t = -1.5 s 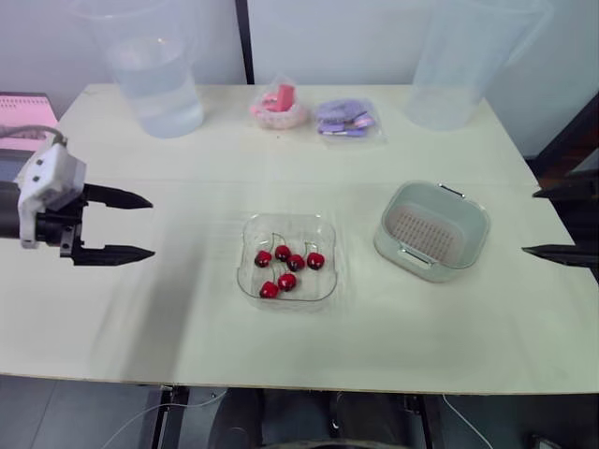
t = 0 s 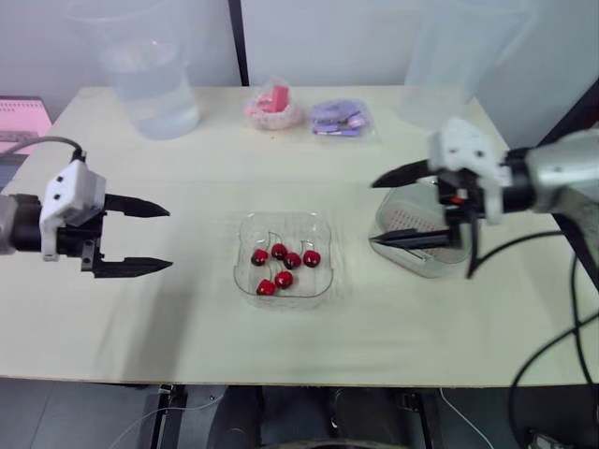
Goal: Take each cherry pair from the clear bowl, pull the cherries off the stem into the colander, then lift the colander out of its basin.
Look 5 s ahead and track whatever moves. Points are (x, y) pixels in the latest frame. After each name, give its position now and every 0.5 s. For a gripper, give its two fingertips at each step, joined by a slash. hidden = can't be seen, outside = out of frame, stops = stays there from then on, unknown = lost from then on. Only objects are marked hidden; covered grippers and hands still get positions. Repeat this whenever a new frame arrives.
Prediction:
red cherry: (312, 258) (312, 258) (312, 258) (312, 258) (312, 258) (308, 260) (314, 216) (298, 171) (298, 154) stops
red cherry: (291, 260) (291, 260) (291, 260) (291, 260) (291, 260) (288, 267) (298, 230) (278, 187) (278, 168) stops
green forked cherry stem: (304, 246) (304, 246) (304, 246) (304, 246) hidden hidden hidden (283, 160) (285, 141) stops
left gripper: (170, 214)/(173, 263) (179, 216)/(183, 265) (188, 218)/(193, 268) (197, 223)/(201, 272) (197, 224)/(205, 274) (199, 219)/(208, 269) (201, 189)/(213, 239) (240, 123)/(256, 163) (271, 110)/(287, 143) (281, 115)/(292, 131) (279, 128)/(288, 140)
right gripper: (371, 185)/(368, 239) (344, 208)/(341, 253) (318, 230)/(314, 268) (303, 246)/(299, 276) (307, 252)/(303, 276) (308, 254)/(305, 267) (313, 210)/(310, 223) (299, 165)/(296, 176) (300, 148)/(296, 158) stops

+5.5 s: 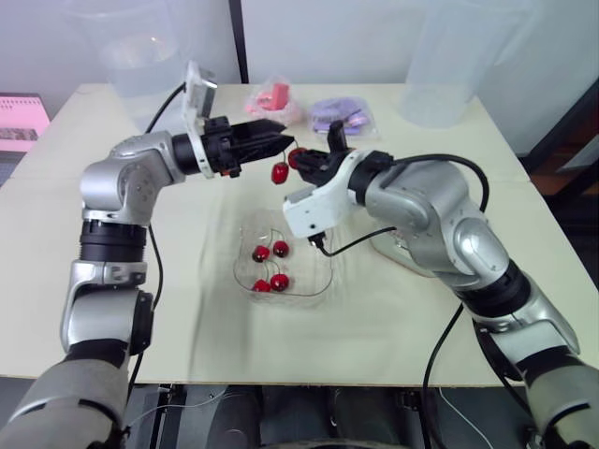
red cherry: (299, 158) (296, 159) (295, 159) (294, 160) (296, 159) (294, 161) (286, 169) (287, 182) (289, 180) stops
red cherry: (280, 173) (277, 174) (276, 175) (276, 175) (275, 177) (274, 177) (262, 182) (260, 187) stops
green forked cherry stem: (288, 145) (284, 146) (284, 147) (284, 148) (284, 149) (283, 150) (273, 153) (276, 162) stops
left gripper: (286, 127)/(295, 138) (288, 138)/(297, 150) (289, 138)/(295, 146) (290, 138)/(294, 142) (290, 136)/(292, 138) (290, 137)/(292, 139) (282, 144)/(284, 147) (287, 154)/(289, 158) (289, 152)/(291, 156) stops
right gripper: (301, 152)/(295, 161) (299, 153)/(290, 161) (299, 153)/(291, 162) (299, 153)/(291, 163) (299, 152)/(292, 162) (298, 154)/(290, 163) (324, 138)/(325, 201) (376, 164)/(360, 201) (298, 175)/(280, 211) (278, 167)/(259, 202) (282, 172)/(269, 193)

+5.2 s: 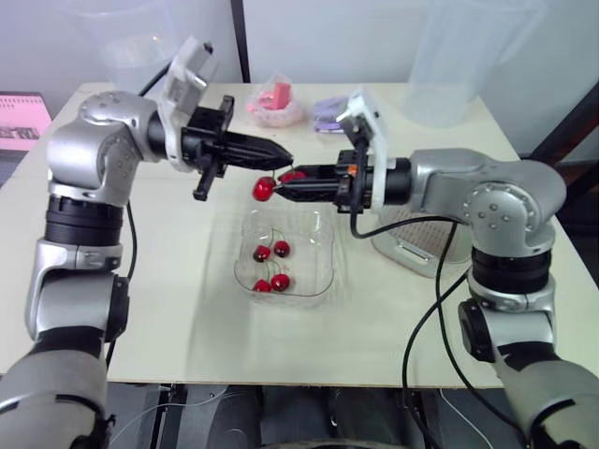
red cherry: (292, 181) (314, 215) (414, 206) (448, 222) hidden hidden hidden hidden hidden (452, 228) hidden
red cherry: (264, 188) (261, 184) (265, 181) (267, 181) (269, 180) (271, 179) (285, 199) (301, 225) (340, 231) (393, 224) hidden
green forked cherry stem: (281, 164) (275, 161) (278, 157) (281, 157) (282, 157) (284, 156) (284, 158) (284, 159) (282, 164) (279, 172) (251, 184)
left gripper: (292, 157)/(294, 161) (288, 149)/(290, 153) (292, 145)/(294, 149) (295, 146)/(297, 149) (297, 145)/(299, 149) (300, 143)/(301, 147) (300, 143)/(301, 147) (300, 143)/(301, 147) (298, 148)/(299, 152) (295, 157)/(296, 160) (263, 169)/(264, 172)
right gripper: (284, 174)/(273, 189) (305, 208)/(295, 222) (404, 202)/(395, 210) (425, 184)/(402, 206) (361, 173)/(337, 201) (282, 163)/(260, 195) (278, 186)/(261, 212) (293, 218)/(282, 236) (337, 214)/(322, 233) (399, 185)/(376, 212) (385, 182)/(367, 223)

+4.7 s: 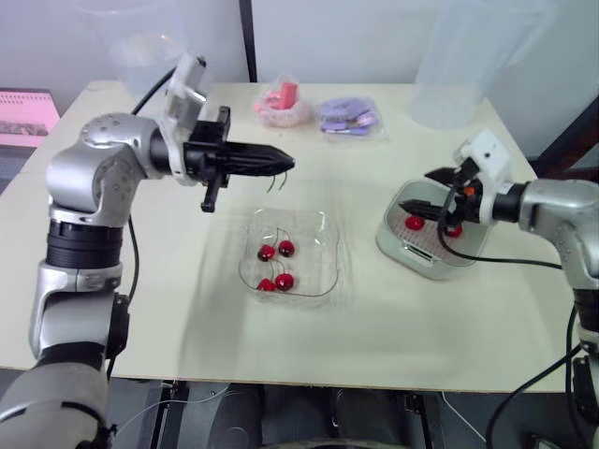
green forked cherry stem: (278, 175) (233, 190) (215, 220) (209, 225) (208, 226) (203, 227) stops
red cherry: (285, 249) (285, 249) (285, 249) (285, 249) (285, 249) (281, 249) (281, 249) (279, 249) (279, 249) (278, 249) (284, 236)
red cherry: (284, 282) (284, 282) (284, 282) (284, 282) (283, 282) (279, 282) (279, 282) (279, 282) (279, 282) (279, 277) (276, 267)
red cherry: (266, 286) (266, 286) (266, 286) (266, 286) (265, 286) (260, 286) (260, 286) (260, 286) (260, 286) (261, 284) (265, 269)
green forked cherry stem: (275, 268) (275, 268) (275, 268) (275, 268) (274, 268) (271, 268) (271, 268) (271, 268) (271, 268) (269, 264) (275, 252)
left gripper: (294, 161)/(295, 164) (242, 175)/(243, 177) (207, 206)/(215, 209) (171, 206)/(191, 219) (165, 197)/(176, 241) (172, 197)/(176, 249) (182, 193)/(183, 244) (195, 200)/(197, 253) (197, 203)/(202, 254) (197, 201)/(203, 253) (197, 195)/(204, 246)
right gripper: (424, 174)/(398, 204) (358, 188)/(347, 236) (331, 194)/(326, 249) (351, 190)/(346, 245) (430, 182)/(423, 234) (444, 167)/(434, 221) (314, 222)/(304, 262) (289, 234)/(283, 257) (280, 241)/(271, 263) (280, 243)/(267, 257) (286, 229)/(276, 242)

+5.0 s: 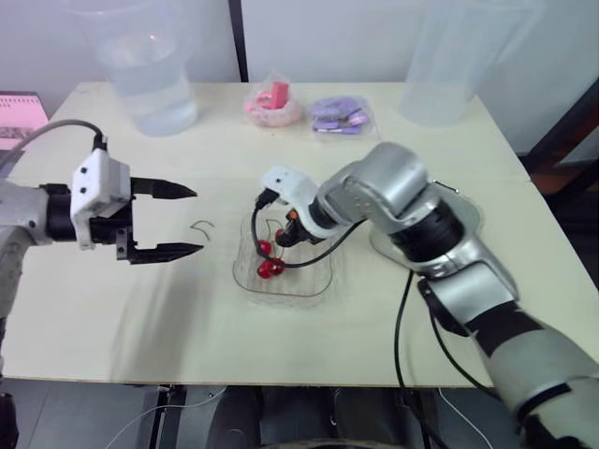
red cherry: (284, 236) (288, 245) (288, 249) (286, 250) (286, 250) (287, 250) (288, 247) (287, 247) (285, 248) (282, 250) (280, 251)
red cherry: (263, 248) (268, 260) (270, 263) (268, 262) (268, 262) (269, 263) (270, 264) (271, 264) (270, 265) (266, 269) (263, 270)
green forked cherry stem: (271, 227) (274, 239) (275, 242) (276, 241) (276, 240) (276, 240) (274, 240) (274, 240) (272, 242) (268, 247) (265, 248)
red cherry: (276, 267) (287, 275) (289, 280) (288, 280) (290, 280) (296, 279) stops
red cherry: (265, 269) (270, 278) (268, 281) (266, 281) (269, 282) (276, 282) (277, 284) stops
green forked cherry stem: (275, 252) (281, 260) (280, 266) (279, 266) (282, 265) (287, 265) stops
left gripper: (197, 195)/(204, 246) (202, 189)/(208, 239) (205, 188)/(212, 239) (210, 187)/(217, 237) (212, 187)/(219, 237) (212, 188)/(220, 238) stops
right gripper: (286, 229)/(276, 242) (291, 239)/(282, 252) (291, 239)/(279, 265) (294, 241)/(287, 269) (294, 243)/(286, 267) (290, 243)/(279, 259) (291, 240)/(282, 252) (290, 240)/(280, 252) (288, 241)/(277, 254) (286, 243)/(274, 260) (283, 243)/(270, 262)

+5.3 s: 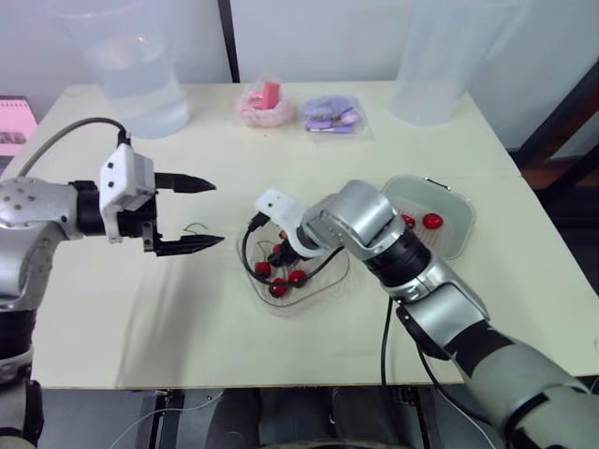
red cherry: (406, 223) (406, 223) (406, 223) (406, 223) hidden hidden hidden hidden hidden hidden (418, 222)
red cherry: (280, 251) (289, 234) (308, 172) (318, 108) (314, 103) (313, 100) (314, 97) (313, 98) (312, 98) (299, 108) (278, 123)
red cherry: (262, 269) (275, 257) (299, 197) (301, 132) (287, 125) (288, 124) (288, 122) (288, 121) (287, 121) (274, 128) (255, 139)
green forked cherry stem: (264, 248) (272, 234) (288, 169) (300, 98) (295, 87) (295, 83) (297, 80) (296, 80) (296, 80) (284, 88) (265, 103)
red cherry: (278, 287) (279, 284) (282, 273) (282, 273) (286, 272) stops
green forked cherry stem: (287, 268) (291, 268) (303, 268) (304, 267) (309, 267) stops
left gripper: (217, 188)/(225, 238) (218, 179)/(227, 230) (222, 133)/(237, 183) (242, 71)/(263, 121) (268, 58)/(292, 97) (278, 60)/(299, 88) (288, 68)/(302, 84) (296, 67)/(306, 78) (304, 65)/(309, 71) (296, 73)/(300, 77) (279, 88)/(283, 93)
right gripper: (281, 243)/(269, 261) (291, 227)/(279, 241) (312, 164)/(301, 178) (326, 102)/(314, 119) (322, 94)/(305, 111) (322, 91)/(304, 108) (324, 89)/(305, 106) (323, 89)/(304, 105) (321, 90)/(302, 104) (329, 105)/(305, 130) (343, 130)/(311, 173)

